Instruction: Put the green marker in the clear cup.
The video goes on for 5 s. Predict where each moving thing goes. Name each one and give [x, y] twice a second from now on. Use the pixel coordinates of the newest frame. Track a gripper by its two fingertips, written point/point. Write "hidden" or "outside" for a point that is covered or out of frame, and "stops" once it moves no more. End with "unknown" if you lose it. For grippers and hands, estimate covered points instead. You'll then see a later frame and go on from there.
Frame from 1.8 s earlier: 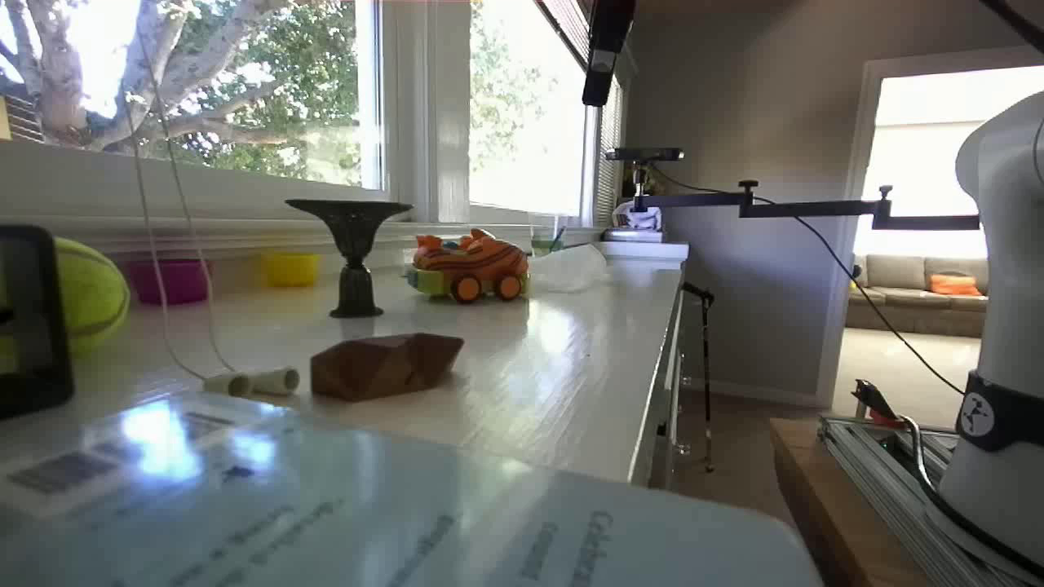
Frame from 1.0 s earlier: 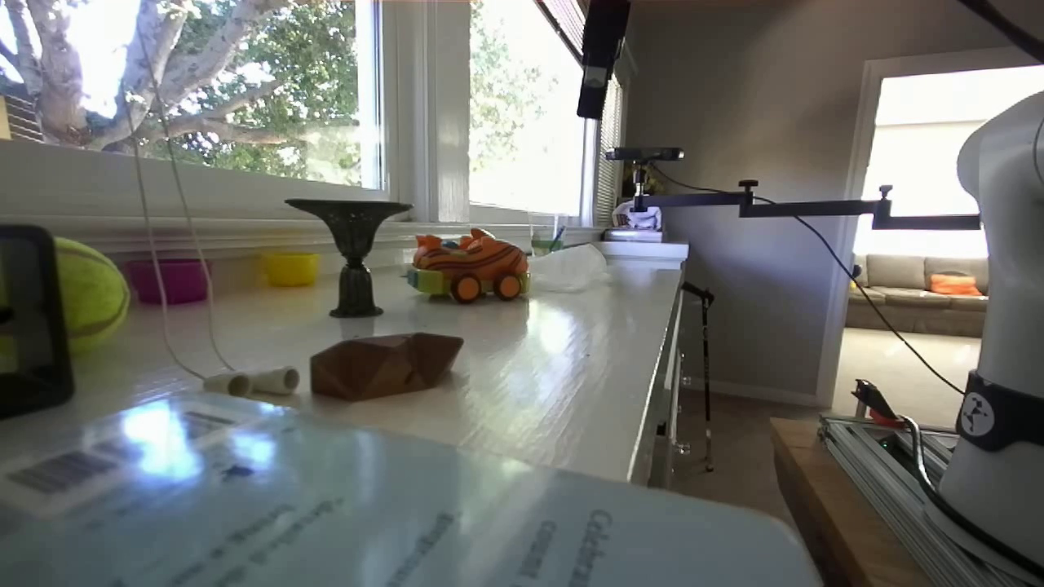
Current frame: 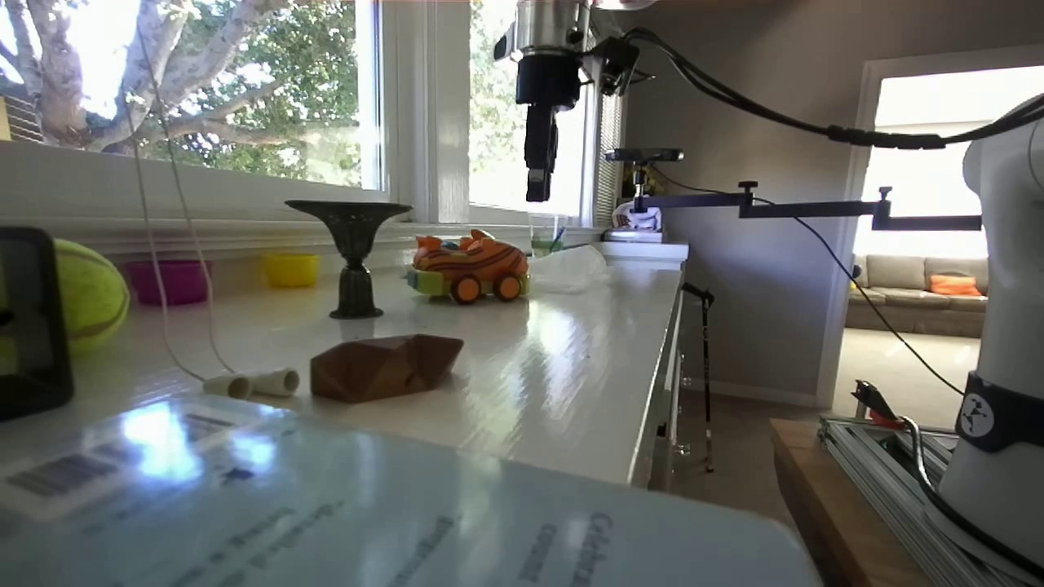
gripper: [543, 200]/[536, 202] [540, 198]/[533, 200] [539, 198]/[534, 200] [508, 195]/[520, 189] [505, 223]/[532, 219] [481, 249]/[506, 247] [444, 242]/[470, 241] [455, 252]/[479, 251] [453, 263]/[476, 262] [459, 266]/[476, 266] [466, 268]/[471, 268]

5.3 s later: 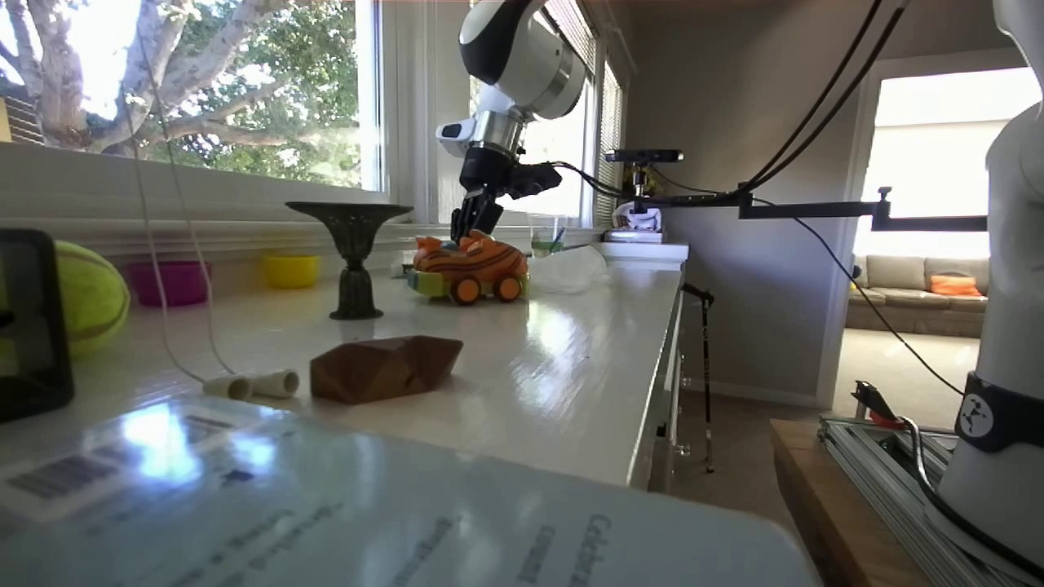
green marker: [424, 269] [440, 220] [493, 167] [545, 152] [564, 166] [558, 177] [553, 188] [555, 200] [559, 212] [564, 224] [559, 230]
gripper: [462, 268]/[467, 268] [455, 219]/[459, 219] [529, 152]/[534, 152] [564, 130]/[570, 131] [578, 138]/[585, 139] [573, 153]/[580, 153] [547, 154]/[555, 155] [544, 168]/[552, 169] [557, 183]/[566, 182] [542, 171]/[565, 173] [498, 111]/[531, 124]

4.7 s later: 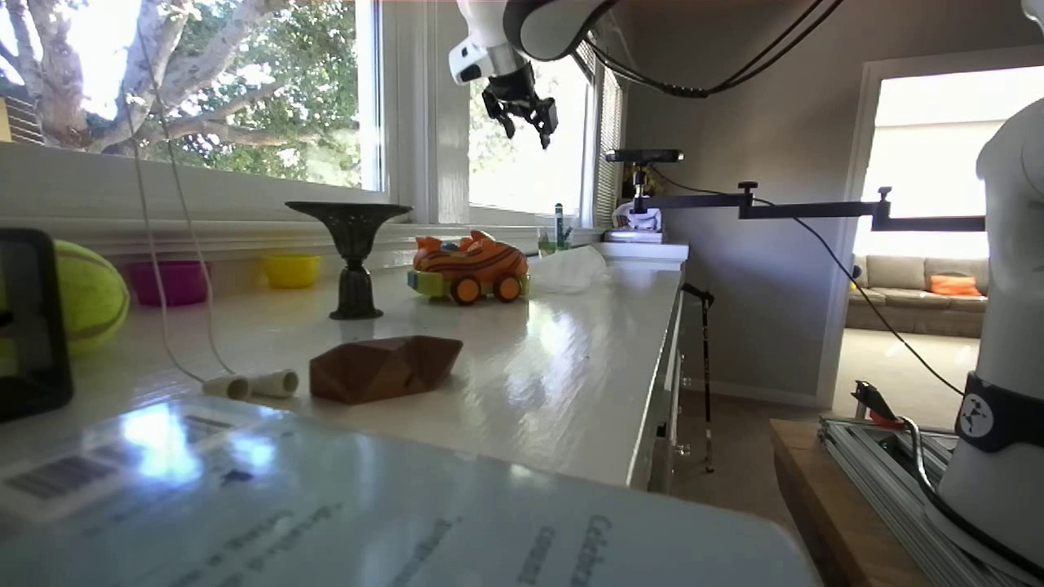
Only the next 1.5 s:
gripper: [514, 135]/[545, 144] [497, 98]/[527, 109] [504, 87]/[524, 88] [481, 131]/[476, 138]

